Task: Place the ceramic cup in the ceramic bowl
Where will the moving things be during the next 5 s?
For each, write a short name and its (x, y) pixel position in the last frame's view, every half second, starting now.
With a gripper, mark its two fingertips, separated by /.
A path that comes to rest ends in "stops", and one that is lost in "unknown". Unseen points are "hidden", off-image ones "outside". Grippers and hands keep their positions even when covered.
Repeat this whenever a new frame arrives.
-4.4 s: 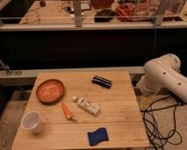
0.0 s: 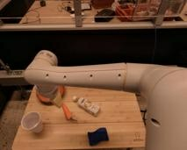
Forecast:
translucent white cup: (32, 122) (32, 122) (32, 122) (32, 123) (32, 123) (32, 123) (32, 123) (32, 124) (32, 124) (33, 124) (34, 126)
robot's right gripper: (63, 106)/(44, 93) (56, 113)/(36, 103) (54, 118)/(35, 109) (55, 118)/(35, 109) (53, 112)/(33, 103) (54, 111)/(32, 104) (55, 114)/(31, 113) (56, 117)/(31, 121) (57, 120)/(33, 126) (55, 121)/(37, 126) (49, 123)/(44, 124)

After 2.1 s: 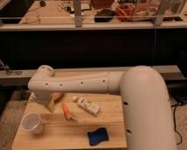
translucent white cup: (32, 123) (32, 123) (32, 123) (32, 124) (32, 124) (33, 125) (35, 126) (30, 118) (29, 109) (37, 93) (42, 83)
robot's right gripper: (53, 112)/(33, 103) (54, 111)/(32, 105) (55, 115)/(31, 115) (56, 118)/(32, 121) (57, 121)/(34, 126) (54, 122)/(38, 126) (47, 124)/(44, 125) (41, 119)/(39, 120) (40, 109)/(38, 109) (49, 94)/(47, 94) (52, 85)/(51, 85)

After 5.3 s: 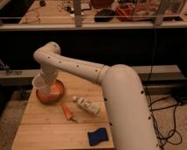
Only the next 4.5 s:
robot's right gripper: (52, 85)/(50, 85) (53, 85)/(48, 85) (52, 84)/(49, 84) (51, 84)/(48, 84) (51, 83)/(48, 83) (51, 83)/(48, 83) (53, 83)/(46, 83) stops

